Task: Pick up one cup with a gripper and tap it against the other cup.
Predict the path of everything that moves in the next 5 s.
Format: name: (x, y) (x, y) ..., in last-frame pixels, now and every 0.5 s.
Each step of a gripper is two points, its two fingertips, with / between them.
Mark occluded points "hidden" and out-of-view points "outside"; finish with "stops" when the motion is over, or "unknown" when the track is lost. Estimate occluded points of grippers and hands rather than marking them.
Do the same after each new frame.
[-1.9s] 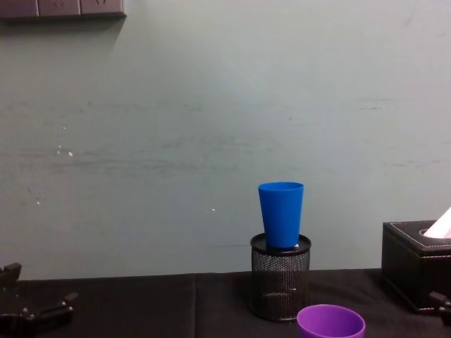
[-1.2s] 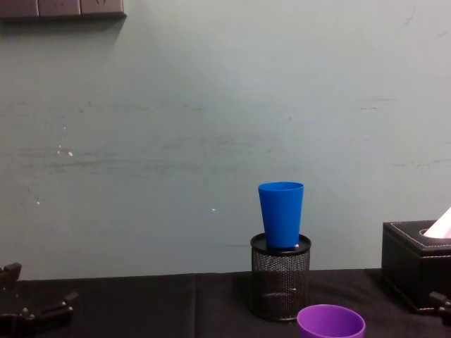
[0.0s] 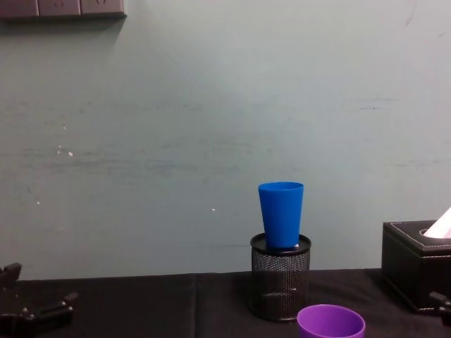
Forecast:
purple plastic cup: (331, 337) (331, 337) (331, 337) (331, 337) (331, 337) (331, 337) (331, 337) (331, 337) (330, 337) (329, 337) (322, 310)
robot's right gripper: (435, 300)/outside (435, 300)/outside (435, 300)/outside (433, 288)/outside (422, 294)/outside outside outside/(359, 322) outside/(336, 320) outside/(335, 320) outside/(331, 323) (296, 301)/(324, 281)

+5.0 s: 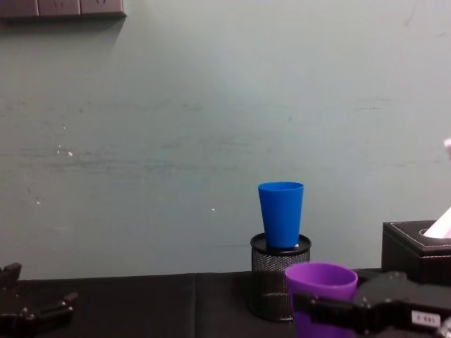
purple plastic cup: (322, 310) (321, 253) (320, 244) (320, 244) (320, 244) (320, 244) (320, 244) (321, 243) (314, 237) (299, 223) (299, 214)
robot's right gripper: (296, 301)/(324, 281) (294, 237)/(322, 222) (293, 227)/(321, 212) (293, 227)/(321, 212) (293, 227)/(321, 213) (293, 227)/(321, 213) (293, 227)/(321, 213) (294, 227)/(322, 212) (290, 221)/(319, 209) (274, 208)/(303, 199) (277, 200)/(305, 192)

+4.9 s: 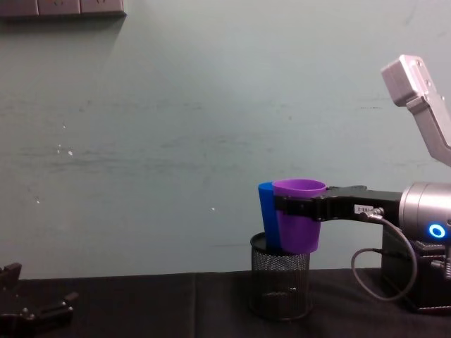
purple plastic cup: (299, 215) (297, 206) (296, 203) stops
robot's right gripper: (276, 202)/(305, 193) (275, 191)/(303, 183) (273, 187)/(301, 180) stops

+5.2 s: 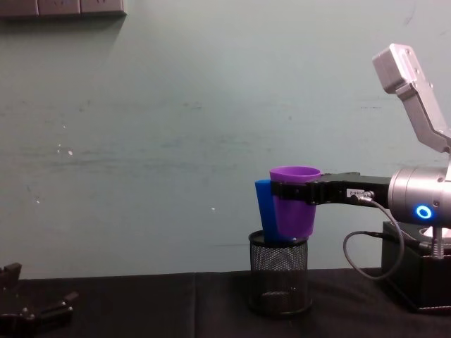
purple plastic cup: (295, 201) (295, 200) (303, 213) (344, 276) (352, 333) (346, 337) stops
robot's right gripper: (273, 187)/(301, 180) (272, 185)/(300, 178) (279, 195)/(307, 188) (322, 261)/(352, 249) (325, 329)/(356, 308) outside/(350, 317) outside/(348, 323) outside/(352, 322) (310, 325)/(355, 297) (348, 231)/(401, 215) (413, 285)/outside

